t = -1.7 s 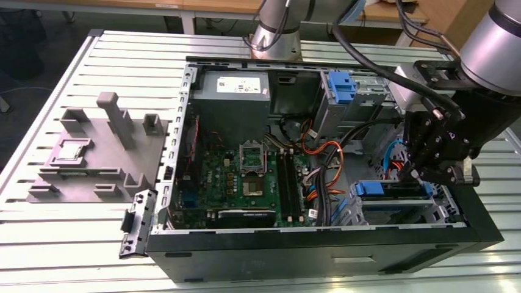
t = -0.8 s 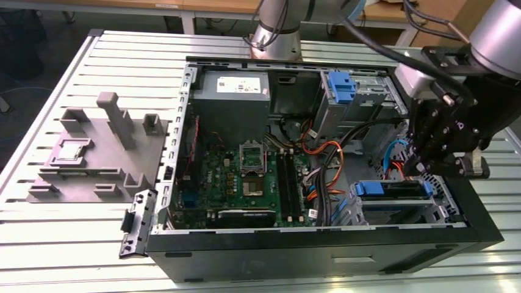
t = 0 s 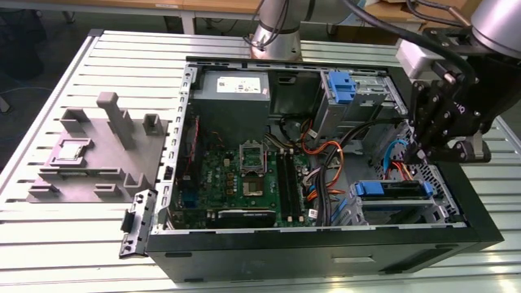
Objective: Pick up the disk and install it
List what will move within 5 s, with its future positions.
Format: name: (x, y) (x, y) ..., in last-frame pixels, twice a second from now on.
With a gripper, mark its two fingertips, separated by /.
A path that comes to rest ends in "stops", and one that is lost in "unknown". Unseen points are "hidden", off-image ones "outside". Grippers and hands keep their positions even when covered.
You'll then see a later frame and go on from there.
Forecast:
gripper: (412, 161)/(412, 161) (413, 153)/(413, 154) (414, 148)/(414, 148) (414, 144)/(414, 144) (413, 142)/(413, 142) (410, 135)/(416, 147) (408, 132)/(416, 147) (407, 136)/(415, 150) (406, 140)/(414, 155) (406, 148)/(411, 156) (407, 152)/(409, 155)

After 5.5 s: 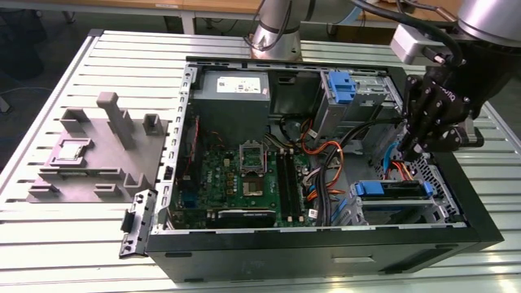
gripper: (406, 150)/(410, 158) (405, 150)/(409, 158) (405, 153)/(408, 157) (404, 157)/(406, 160) (401, 159)/(403, 163) (400, 161)/(402, 165) (398, 163)/(400, 167) (397, 165)/(398, 168) (397, 165)/(399, 169) (397, 166)/(398, 170) (397, 172)/(399, 175)

